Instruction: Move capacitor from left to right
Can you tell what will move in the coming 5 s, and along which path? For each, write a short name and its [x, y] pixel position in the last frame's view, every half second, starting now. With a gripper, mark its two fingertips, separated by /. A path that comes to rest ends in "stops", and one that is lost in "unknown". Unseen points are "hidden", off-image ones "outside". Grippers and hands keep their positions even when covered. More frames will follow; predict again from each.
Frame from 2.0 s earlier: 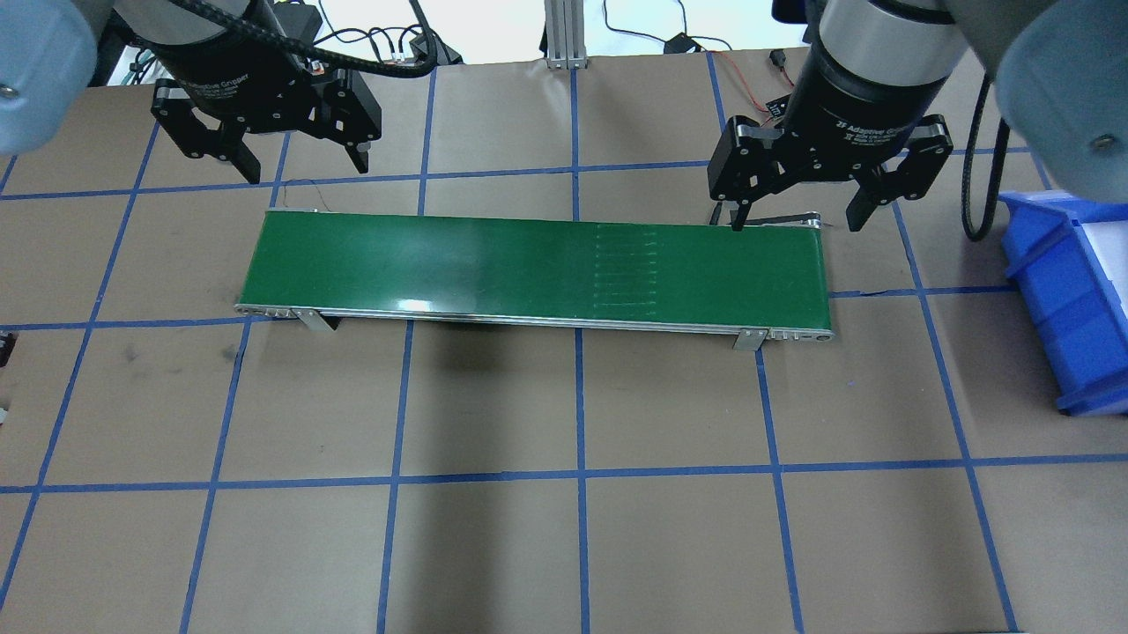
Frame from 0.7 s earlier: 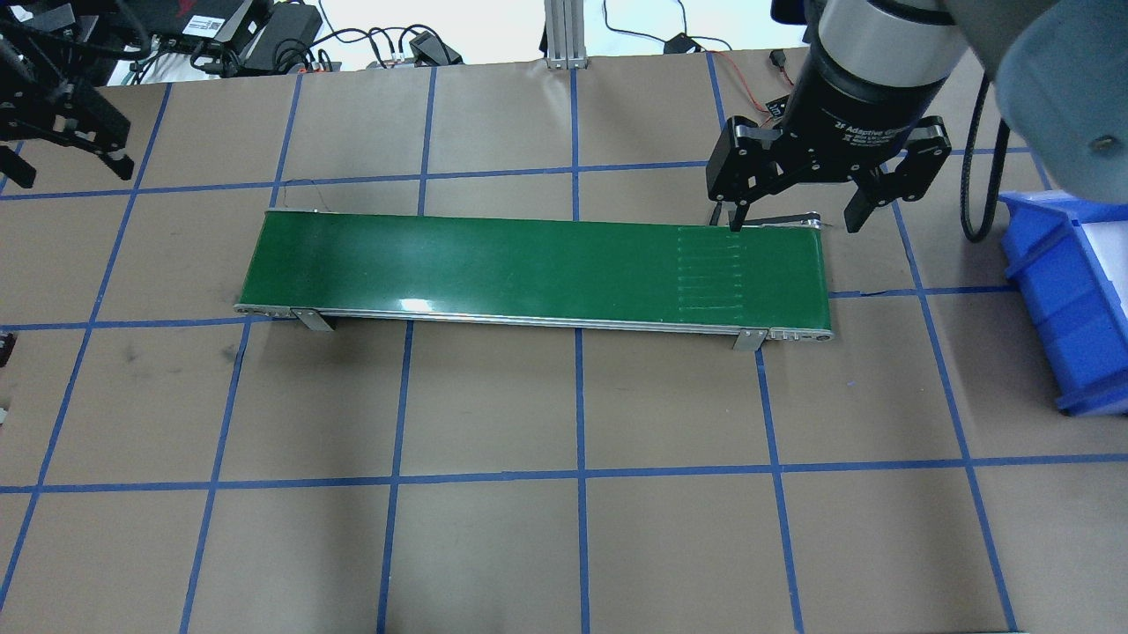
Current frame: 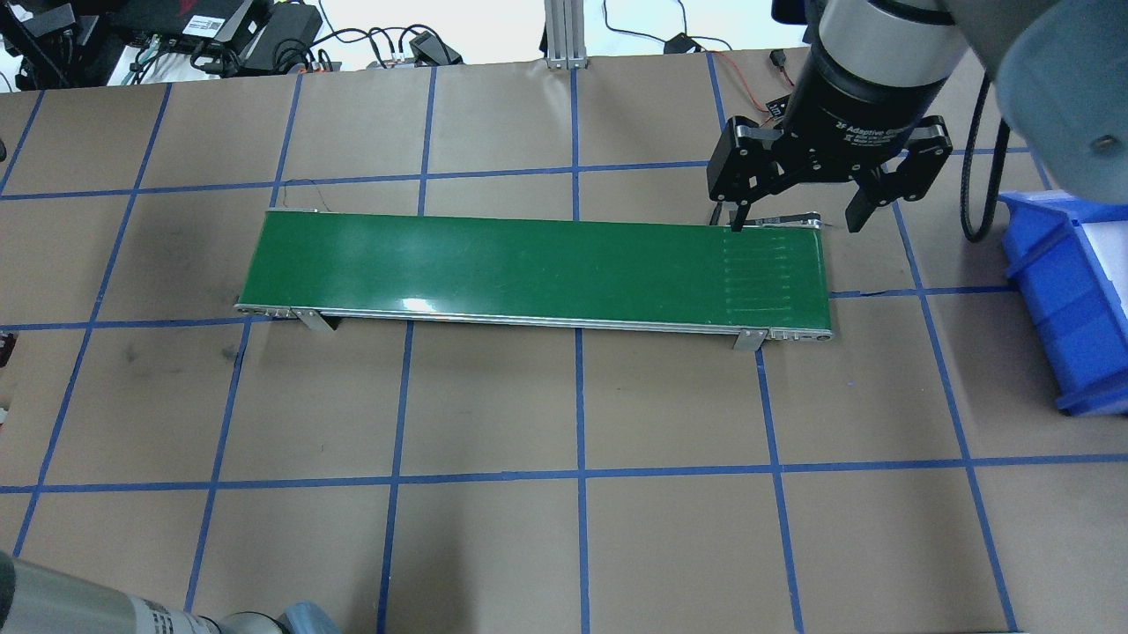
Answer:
black cylindrical capacitor: [3, 349] [3, 349] [3, 349] [3, 349] [3, 349] [3, 349] [3, 339] [1, 253] [72, 221] [170, 223] [260, 228]
robot's left gripper: outside outside outside outside/[7, 335] outside/[18, 347] outside/[13, 350] outside/[9, 347] outside [38, 244]/[62, 244] [178, 204]/[202, 205] [271, 218]/[294, 219]

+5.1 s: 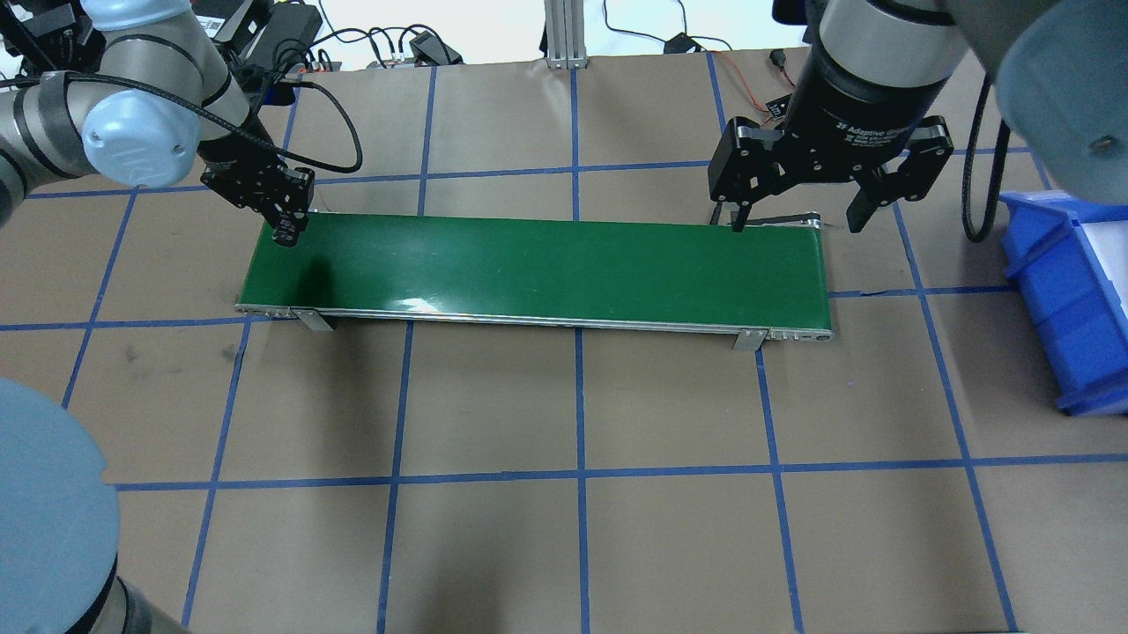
black cylindrical capacitor: [287, 229] [296, 243] [312, 255] [344, 256] [377, 257] [409, 258] [442, 259] [471, 259] [502, 261] [536, 261] [566, 263]
robot's left gripper: [278, 223]/[301, 224] [291, 245]/[312, 246] [300, 248]/[322, 250] [297, 228]/[357, 226] [296, 241]/[373, 234] [266, 230]/[354, 220] [259, 216]/[348, 207] [260, 209]/[349, 202] [260, 198]/[349, 192] stops
robot's right gripper: [741, 223]/[847, 224] [741, 223]/[848, 224] [742, 223]/[848, 224] [742, 223]/[849, 224] [741, 227]/[847, 227] [738, 255]/[835, 252] [714, 249]/[796, 245] [699, 234]/[773, 231] [698, 236]/[772, 233] [681, 248]/[752, 248] [674, 254]/[739, 261]

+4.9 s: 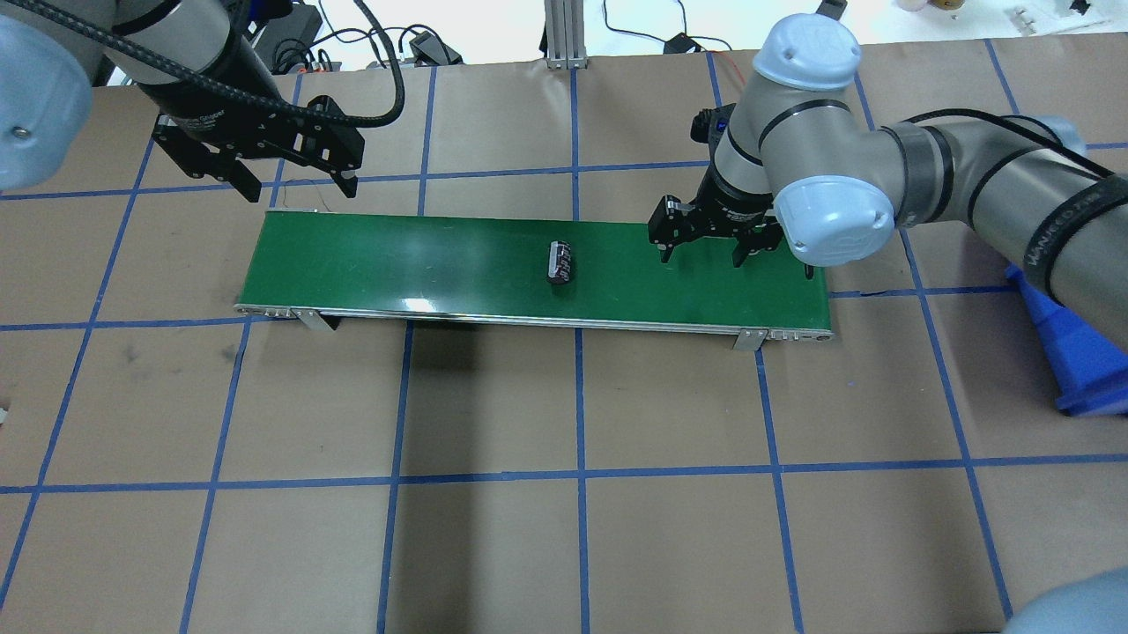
black cylindrical capacitor: [561, 262] [589, 264] [622, 265] [656, 265] [690, 266] [724, 268] [768, 265] [891, 225] [1071, 207] hidden hidden
robot's right gripper: [669, 254]/[736, 259] [690, 255]/[753, 263] [693, 254]/[755, 262] [692, 251]/[753, 261] [689, 251]/[747, 263] [698, 259]/[749, 268] [746, 261]/[769, 262] [862, 216]/[887, 213] [1053, 197]/[1078, 187] outside [1118, 289]/outside

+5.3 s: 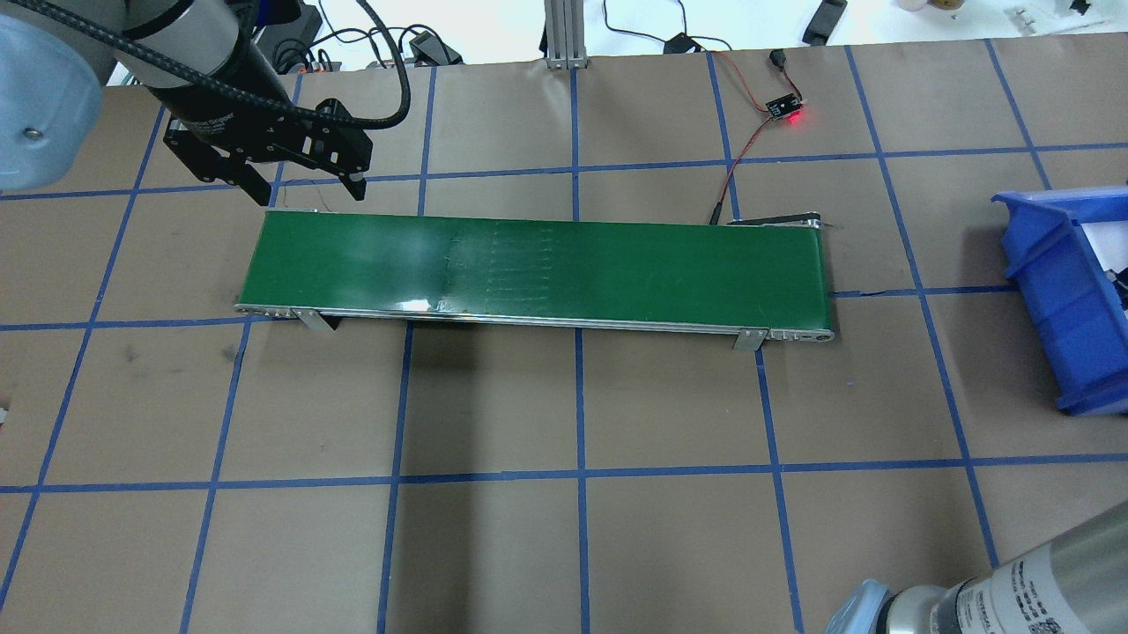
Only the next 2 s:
robot's right gripper: [1125, 286]/outside outside [1060, 194]/outside [851, 187]/[945, 171] [718, 220]/[817, 214]

